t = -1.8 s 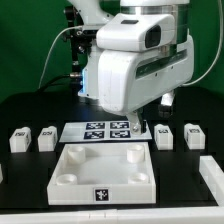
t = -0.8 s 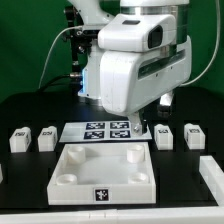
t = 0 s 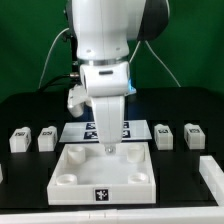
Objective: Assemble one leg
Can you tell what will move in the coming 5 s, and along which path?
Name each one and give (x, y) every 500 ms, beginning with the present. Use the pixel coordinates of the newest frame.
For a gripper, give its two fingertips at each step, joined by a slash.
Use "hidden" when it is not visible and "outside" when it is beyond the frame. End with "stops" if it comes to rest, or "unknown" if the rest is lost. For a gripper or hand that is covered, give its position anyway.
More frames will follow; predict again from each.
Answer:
white square tabletop: (104, 173) (104, 173) (104, 174) (105, 175) (115, 179) (139, 183) (162, 187) stops
gripper: (110, 152)/(107, 136) (106, 163)/(106, 146) (106, 157)/(106, 151) (106, 155)/(106, 153) (106, 155)/(106, 153) (149, 164)/(148, 162) (155, 166)/(155, 165) (155, 170)/(153, 162) (155, 176)/(152, 157) (155, 176)/(151, 157) (156, 162)/(159, 145)

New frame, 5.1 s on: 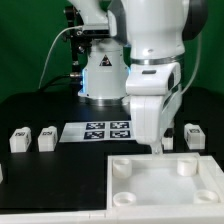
white table leg with tags: (195, 136) (195, 136) (195, 136) (195, 136) (195, 136) (195, 136) (195, 136) (195, 136) (196, 136) (198, 136) (197, 125)
gripper: (159, 156)/(166, 140) (183, 141)/(207, 130) (189, 136)/(222, 130) (186, 134)/(219, 129) (184, 129)/(217, 126) (185, 130)/(217, 128) (183, 135)/(214, 133) (184, 137)/(214, 135) (192, 137)/(205, 136) (192, 137)/(205, 136) (188, 127)/(202, 125)

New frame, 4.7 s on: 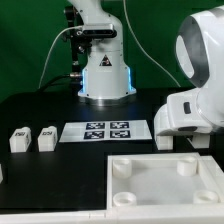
white table leg with tags: (198, 135) (196, 118) (194, 107) (190, 108) (191, 117) (198, 136) (201, 149) (205, 163) (208, 171) (207, 175) (208, 175)
gripper: (192, 136)/(205, 135) (188, 120)/(203, 118) (188, 112)/(206, 108) (175, 105)/(195, 101) (175, 112)/(195, 109) (190, 138)/(210, 135) (195, 153)/(216, 149) (194, 161)/(215, 157) (197, 169)/(217, 165) (196, 172)/(216, 168) (187, 175)/outside

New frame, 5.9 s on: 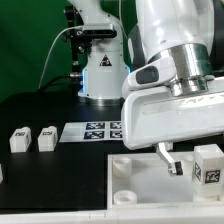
gripper: (182, 175)/outside (183, 168)/outside (183, 166)/outside (186, 168)/outside (197, 165)/(219, 160) (195, 164)/(218, 163) (196, 160)/(214, 167) (208, 159)/(214, 169) (206, 156)/(221, 174) (191, 161)/outside (184, 165)/outside

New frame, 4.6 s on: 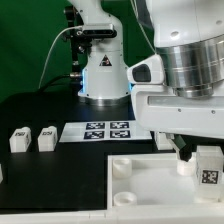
gripper: (190, 162)/outside (188, 165)/outside (197, 163)/(219, 167) (204, 160)/(212, 170) (197, 156)/(222, 172) (188, 159)/outside (189, 168)/outside (195, 165)/(218, 167) (201, 161)/(210, 170) (201, 160)/(208, 171) (192, 160)/outside

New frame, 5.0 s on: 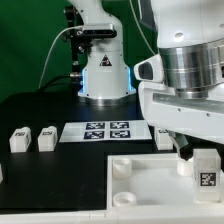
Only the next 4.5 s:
gripper: (192, 160)/outside (182, 169)/outside (189, 171)/outside (197, 167)/(216, 172) (205, 165)/(207, 175) (206, 162)/(208, 181) (194, 163)/outside (183, 168)/outside (191, 172)/(221, 172) (198, 169)/(217, 175)

